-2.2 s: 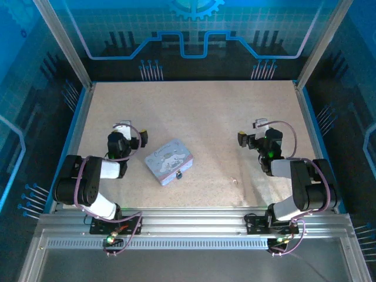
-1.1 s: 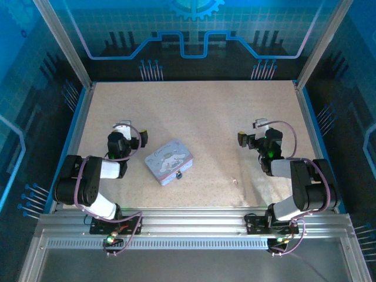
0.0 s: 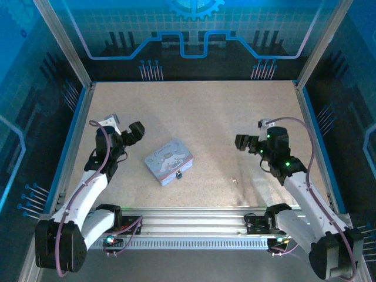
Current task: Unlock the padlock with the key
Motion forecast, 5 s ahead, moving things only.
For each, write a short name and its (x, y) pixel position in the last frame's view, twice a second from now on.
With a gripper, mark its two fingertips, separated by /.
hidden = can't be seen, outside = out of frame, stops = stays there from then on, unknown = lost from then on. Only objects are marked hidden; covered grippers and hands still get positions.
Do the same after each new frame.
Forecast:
robot's left gripper: (123, 132)/(139, 124) (156, 149)/(170, 143) (160, 149)/(174, 142) (159, 149)/(173, 142) (158, 149)/(173, 142) (158, 147)/(173, 141) (158, 148)/(173, 141) (161, 146)/(174, 139) (171, 145)/(179, 137) (180, 144)/(186, 136) (183, 149)/(188, 142)
robot's right gripper: (239, 136)/(259, 137) (233, 173)/(245, 173) (233, 181)/(241, 180) (233, 182)/(240, 181) (233, 181)/(238, 180) (232, 182)/(236, 181) (233, 180)/(233, 180) (226, 173)/(227, 173) (208, 153)/(208, 153) (196, 153)/(197, 152) (193, 147)/(193, 147)

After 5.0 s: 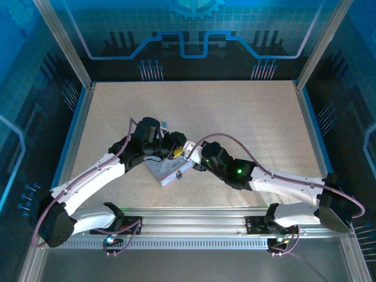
robot's left gripper: (183, 149)/(188, 142) (184, 147)/(186, 144) (184, 145)/(184, 145) (186, 137)/(186, 137) (190, 143)/(190, 143) stops
robot's right gripper: (192, 147)/(193, 147) (189, 149)/(189, 149) (187, 150)/(189, 148) (201, 144)/(208, 136) (199, 150)/(200, 143) (195, 153)/(195, 147) (192, 151)/(192, 148) stops

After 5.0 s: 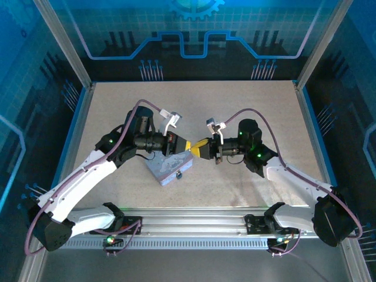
light blue cartoon tin box: (169, 162) (169, 162) (169, 162) (170, 162) (175, 158) (182, 152) (190, 146) (194, 145) stops
small metal padlock: (179, 175) (179, 175) (179, 175) (180, 175) (181, 173) (182, 167) (185, 160) (187, 158) stops
small silver key: (190, 148) (193, 148) (195, 147) (197, 146) (198, 148) (201, 150) (205, 152) (206, 152) (202, 147) (201, 145) (200, 143)
robot's left gripper: (190, 144)/(190, 145) (160, 133)/(172, 132) (141, 162)/(153, 152) (147, 164)/(156, 155) (151, 158)/(158, 154) (162, 144)/(170, 143) (176, 130)/(185, 131) (170, 119)/(183, 121) (162, 146)/(175, 148) (176, 160)/(187, 161) (178, 160)/(189, 162)
robot's right gripper: (192, 149)/(192, 149) (197, 147)/(197, 147) (200, 148)/(200, 148) (200, 150)/(200, 149) (201, 150)/(201, 150) (203, 153)/(203, 153) (208, 154)/(208, 154) (208, 153)/(208, 153) (204, 149)/(204, 149) (202, 144)/(202, 144) (202, 144)/(202, 144)

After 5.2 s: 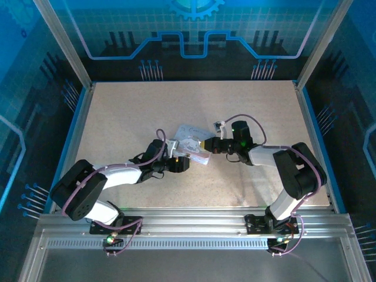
small silver key: (199, 143) (198, 145) (197, 145) (197, 146) (197, 146) (198, 147) (201, 155) (203, 160) (201, 160) stops
robot's left gripper: (178, 161)/(189, 162) (179, 161)/(189, 163) (182, 159)/(191, 161) (185, 157)/(192, 159) (188, 159)/(194, 160) (189, 160)/(193, 160) (191, 161)/(195, 161) (195, 158)/(198, 157) stops
robot's right gripper: (201, 145)/(201, 145) (199, 148)/(199, 148) (199, 148)/(199, 148) (199, 148)/(199, 148) (199, 148)/(199, 148) (200, 149)/(200, 149) (204, 148)/(204, 148) (206, 165)/(206, 165) (205, 167)/(205, 167) (204, 165)/(204, 165) (203, 164)/(203, 164)

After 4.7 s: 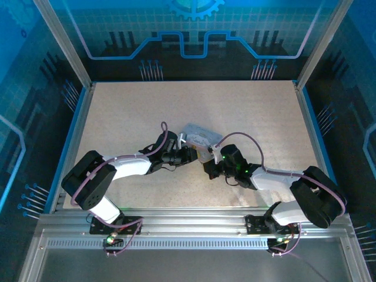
robot's right gripper: (203, 164)/(204, 164) (203, 164)/(203, 164) (203, 164)/(204, 164) (203, 163)/(203, 163) (204, 164)/(204, 164) (203, 164)/(203, 164) (202, 163)/(202, 163) (201, 160)/(201, 160) (199, 157)/(199, 157) stops

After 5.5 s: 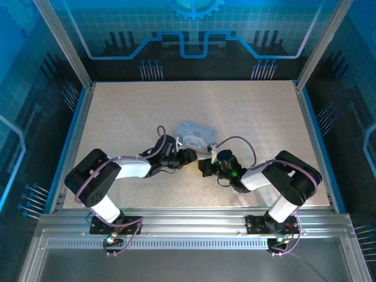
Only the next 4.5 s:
small silver key: (196, 161) (194, 162) (192, 163) (190, 161) (190, 161) (190, 161) (189, 161) (189, 159) (189, 158) hidden
robot's left gripper: (191, 160)/(197, 157) (183, 164)/(188, 158) (184, 163)/(189, 158) (186, 163)/(189, 159) (187, 161)/(189, 158) (187, 160)/(188, 159) (186, 159)/(186, 158) stops
robot's right gripper: (198, 162)/(198, 162) (196, 164)/(196, 164) (192, 165)/(192, 165) (191, 165)/(191, 165) (190, 164)/(190, 164) (191, 164)/(192, 165) (193, 161)/(200, 161) (193, 161)/(203, 150) (192, 168)/(197, 153) (191, 167)/(194, 156)

